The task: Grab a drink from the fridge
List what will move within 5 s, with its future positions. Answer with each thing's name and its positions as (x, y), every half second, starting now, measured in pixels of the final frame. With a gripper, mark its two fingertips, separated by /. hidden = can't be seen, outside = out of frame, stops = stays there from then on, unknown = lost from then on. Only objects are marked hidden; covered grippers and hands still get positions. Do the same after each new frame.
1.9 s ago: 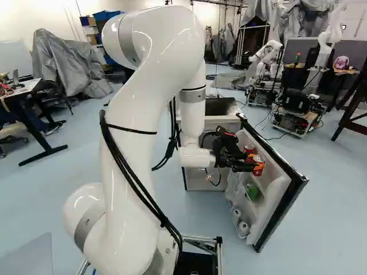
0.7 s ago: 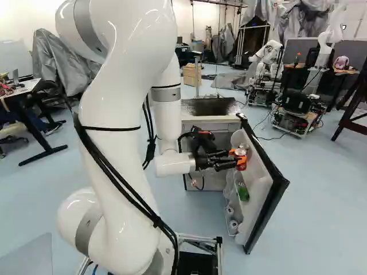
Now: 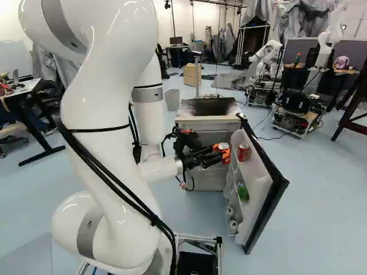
red soda can: (224, 154) (212, 151) (201, 149) (191, 146) (184, 144) (178, 142) (177, 139) (178, 136) (178, 132) (179, 125) (181, 117)
gripper: (229, 154)/(220, 146) (217, 150)/(207, 143) (206, 148)/(196, 142) (197, 145)/(186, 140) (189, 142)/(179, 138) (183, 139)/(173, 137) (183, 136)/(172, 134) (183, 132)/(173, 131) (184, 129)/(173, 127) (185, 122)/(174, 120) (187, 114)/(176, 113)

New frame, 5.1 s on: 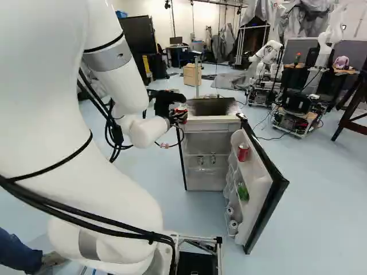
red soda can: (181, 116) (182, 113) (183, 111) (185, 110) (188, 109) (191, 108) (191, 109) (191, 109) (191, 109) (191, 109) hidden
gripper: (187, 113)/(176, 111) (188, 110)/(177, 109) (189, 109)/(178, 107) (191, 107)/(180, 106) (193, 106)/(183, 106) (196, 105)/(186, 105) (197, 106)/(186, 105) (202, 106)/(181, 105) (205, 107)/(180, 105) (212, 112)/(186, 108) (221, 120)/(194, 114)

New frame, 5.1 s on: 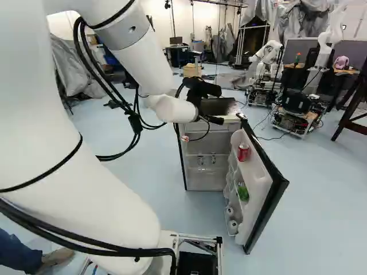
gripper: (222, 121)/(196, 115) (232, 123)/(208, 115) (241, 125)/(219, 115) (250, 127)/(231, 115) (254, 133)/(237, 118) (258, 138)/(243, 120) (268, 141)/(252, 120) (276, 145)/(258, 120) (283, 150)/(263, 120) (287, 156)/(269, 127) (292, 162)/(275, 133)

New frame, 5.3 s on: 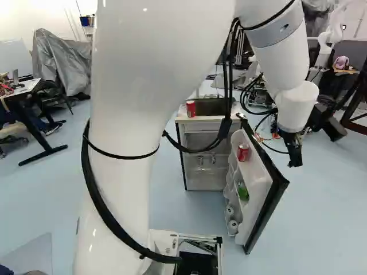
black mini fridge door with white shelves: (253, 186) (253, 186) (253, 186) (252, 186) (251, 186) (244, 185) (236, 184) (229, 182) (223, 180) (219, 177) (217, 174)
gripper: (295, 166)/(278, 136) (292, 168)/(275, 139) (289, 170)/(271, 142) (285, 170)/(267, 142) (281, 170)/(263, 142) (275, 170)/(257, 142) (269, 171)/(252, 143) (263, 171)/(246, 143) (255, 171)/(239, 143) (247, 171)/(232, 143) (239, 170)/(224, 144)

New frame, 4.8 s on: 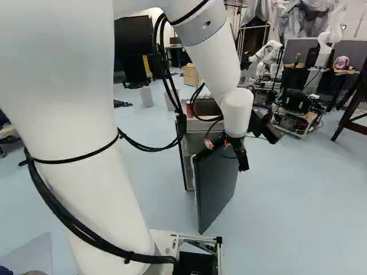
black mini fridge door with white shelves: (217, 175) (215, 172) (214, 169) (212, 166) (211, 163) (210, 161) (210, 160) (210, 158) stops
gripper: (243, 171)/(227, 144) (235, 169)/(219, 144) (227, 166)/(211, 142) (218, 162)/(203, 140) (211, 157)/(195, 138) (205, 153)/(188, 135) (199, 150)/(182, 133) (196, 147)/(178, 132) (195, 144)/(177, 130) (196, 143)/(177, 128) (195, 141)/(178, 127)

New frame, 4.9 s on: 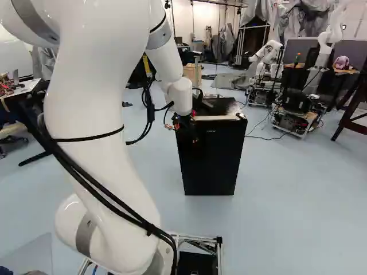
gripper: (196, 141)/(178, 127) (195, 142)/(177, 128) (194, 143)/(176, 130) (195, 144)/(176, 131) (201, 142)/(180, 132) (205, 137)/(182, 130) (205, 135)/(182, 130) (205, 134)/(183, 129) (204, 133)/(181, 128) (199, 128)/(175, 125) (195, 122)/(170, 120)

